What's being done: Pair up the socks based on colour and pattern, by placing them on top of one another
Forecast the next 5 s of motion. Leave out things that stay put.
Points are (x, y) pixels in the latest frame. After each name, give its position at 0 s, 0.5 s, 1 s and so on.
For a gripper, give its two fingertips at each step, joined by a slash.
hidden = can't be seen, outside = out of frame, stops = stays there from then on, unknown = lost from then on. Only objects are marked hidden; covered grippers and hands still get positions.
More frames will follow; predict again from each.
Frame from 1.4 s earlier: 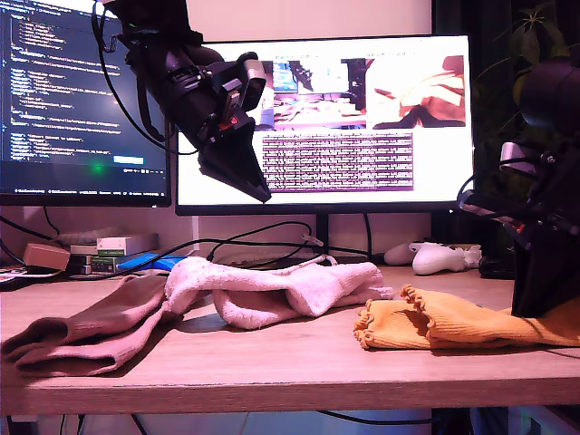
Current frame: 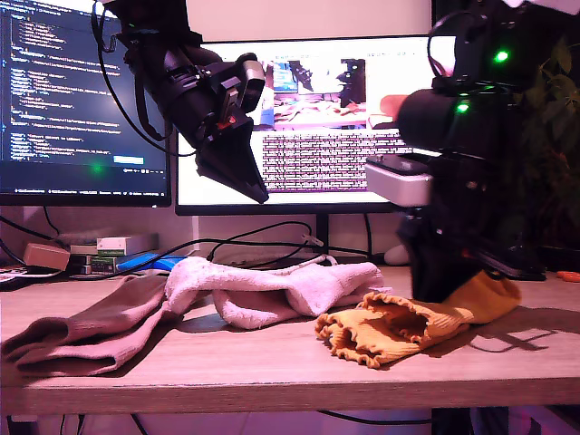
orange frilled sock: (448, 307) (443, 305) (441, 304) (440, 304) (424, 301) (403, 295) stops
orange frilled sock: (411, 324) (409, 324) (406, 324) (405, 324) (397, 324) (382, 318) (374, 318) stops
fluffy pink sock: (272, 282) (272, 282) (272, 282) (272, 282) (272, 282) (267, 282) (265, 283) (263, 284) (251, 292) (239, 301) (233, 307)
fluffy pink sock: (288, 301) (288, 301) (288, 301) (288, 301) (288, 301) (286, 301) (285, 301) (284, 302) (276, 310) (268, 319) (265, 324)
left gripper: (262, 203)/(268, 198) (266, 200)/(272, 194) (272, 198)/(278, 193) (276, 199)/(282, 193) (273, 202)/(279, 197) (271, 204)/(277, 198) (261, 215)/(268, 210) (246, 250)/(254, 246) (234, 271)/(244, 268) (223, 293)/(234, 290) (215, 283)/(226, 280)
right gripper: (419, 305)/(432, 307) (415, 294)/(428, 296) (422, 258)/(432, 260) (451, 280)/(459, 283) (448, 305)/(456, 307) (422, 300)/(430, 302) (432, 275)/(439, 277) (448, 145)/(452, 149) outside outside outside

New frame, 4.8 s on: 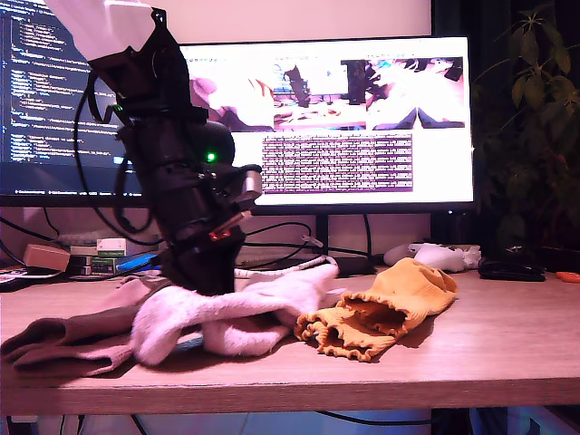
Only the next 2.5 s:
left gripper: (216, 306)/(227, 304) (215, 248)/(224, 244) (214, 189)/(221, 185) (143, 147)/(149, 142) (58, 131)/(64, 124) outside

